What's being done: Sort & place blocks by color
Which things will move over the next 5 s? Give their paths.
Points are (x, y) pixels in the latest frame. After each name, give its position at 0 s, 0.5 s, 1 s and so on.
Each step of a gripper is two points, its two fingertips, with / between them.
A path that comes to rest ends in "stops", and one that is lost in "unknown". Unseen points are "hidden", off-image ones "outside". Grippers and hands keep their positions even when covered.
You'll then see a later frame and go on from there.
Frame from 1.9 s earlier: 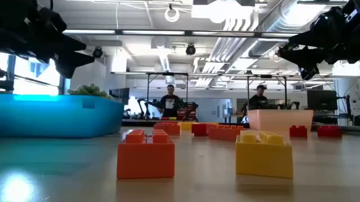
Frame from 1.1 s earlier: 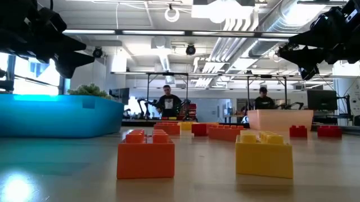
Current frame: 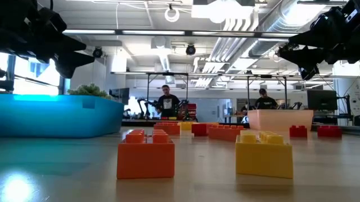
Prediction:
robot's left gripper: (94, 59)/(86, 48) (94, 59)/(86, 48) (94, 57)/(87, 46) (99, 51)/(97, 35) (98, 31)/(96, 14) outside outside (151, 4)/outside (170, 19)/(168, 14) (178, 56)/(171, 55) (179, 95)/(169, 99)

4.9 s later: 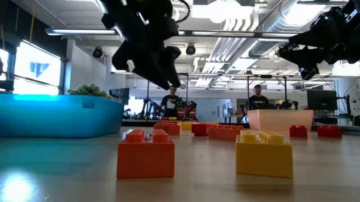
orange toy brick: (167, 129) (167, 129) (167, 129) (167, 129) (166, 129) (165, 122) (157, 85) (125, 64) (98, 74) hidden hidden
robot's left gripper: (179, 87)/(169, 90) (178, 109)/(168, 114) (176, 111)/(164, 115) (173, 122)/(162, 126) (170, 131)/(160, 135) (168, 130)/(164, 132) (172, 78)/(171, 77) (122, 60)/(121, 57) (92, 93)/(91, 91) (84, 112)/(83, 111) (85, 113)/(84, 113)
robot's right gripper: (288, 41)/(280, 54) (288, 41)/(280, 54) (288, 41)/(280, 54) (288, 41)/(280, 54) (288, 41)/(280, 54) (288, 41)/(280, 54) (288, 41)/(280, 54) (282, 40)/(277, 57) (280, 35)/(276, 52) outside/(281, 16) outside/(282, 15)

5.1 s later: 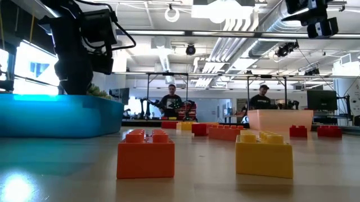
yellow toy brick: hidden hidden hidden hidden hidden hidden hidden hidden (264, 80) (265, 84) (267, 88)
robot's left gripper: (85, 113)/(85, 113) (85, 113)/(84, 113) (86, 112)/(83, 113) (86, 112)/(85, 113) (86, 112)/(86, 113) (86, 112)/(86, 113) (87, 112)/(87, 113) (86, 112)/(86, 113) (107, 95)/(107, 93) (135, 79)/(138, 73) (136, 78)/(141, 70)
robot's right gripper: outside/(282, 19) (286, 17)/(301, 36) (325, 47)/(355, 62) outside outside outside outside outside (251, 78)/(261, 85) (232, 69)/(238, 74) (245, 70)/(251, 72)

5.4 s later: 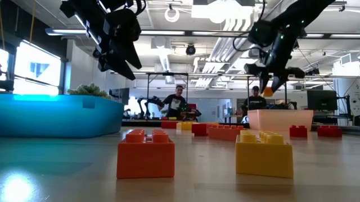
yellow toy brick: (268, 91) (271, 106) (275, 117) (278, 125) stops
red toy brick: (298, 132) (298, 132) (298, 132) (298, 132) (298, 132) (298, 132) (298, 132) (298, 132) (298, 132) (297, 132) (283, 123)
robot's left gripper: (135, 78)/(140, 68) (135, 78)/(140, 69) (135, 78)/(139, 69) (136, 78)/(140, 73) stops
robot's right gripper: (261, 95)/(267, 95) (265, 113)/(272, 112) (261, 101)/(273, 101) (253, 86)/(267, 88) (249, 77)/(265, 80) (268, 82)/(289, 84) (282, 103)/(305, 101) (290, 111)/(313, 108) (292, 125)/(314, 124) (288, 138)/(309, 138) (278, 132)/(290, 132)

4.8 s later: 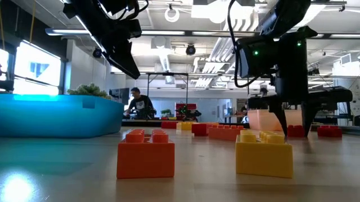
red toy brick: (296, 131) (263, 111) (214, 59) (190, 13) (187, 4) (185, 1) stops
robot's left gripper: (138, 78)/(139, 76) (141, 76)/(143, 68) (155, 50)/(154, 32) (168, 29)/(169, 4) (175, 19)/outside (178, 7)/outside (179, 4)/outside (179, 4)/outside (179, 5)/outside (185, 9)/outside (191, 11)/outside
robot's right gripper: (290, 138)/(302, 137) (258, 112)/(268, 114) (212, 55)/(217, 63) (189, 6)/(191, 18) outside/(185, 8) outside/(182, 1) outside/(182, 2) stops

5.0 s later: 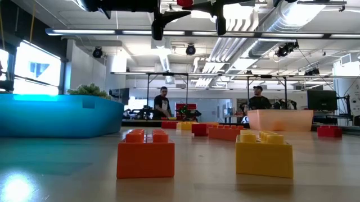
red toy brick: (185, 1) (184, 4) (174, 11) (134, 11) (42, 8) hidden hidden hidden hidden hidden hidden
robot's left gripper: (191, 11)/outside (191, 7)/outside (182, 21)/(184, 12) (151, 17)/(152, 6) (46, 29)/(45, 14) outside outside outside (22, 1)/outside (115, 13)/outside (122, 29)/(128, 17)
robot's right gripper: outside/(182, 4) outside/(183, 10) outside/(184, 17) (186, 13)/(190, 32) (188, 22)/(192, 39) (192, 37)/(197, 51) (193, 41)/(199, 55) (198, 50)/(201, 60) (202, 74)/(202, 77) (206, 105)/(204, 105) (200, 110)/(198, 110)

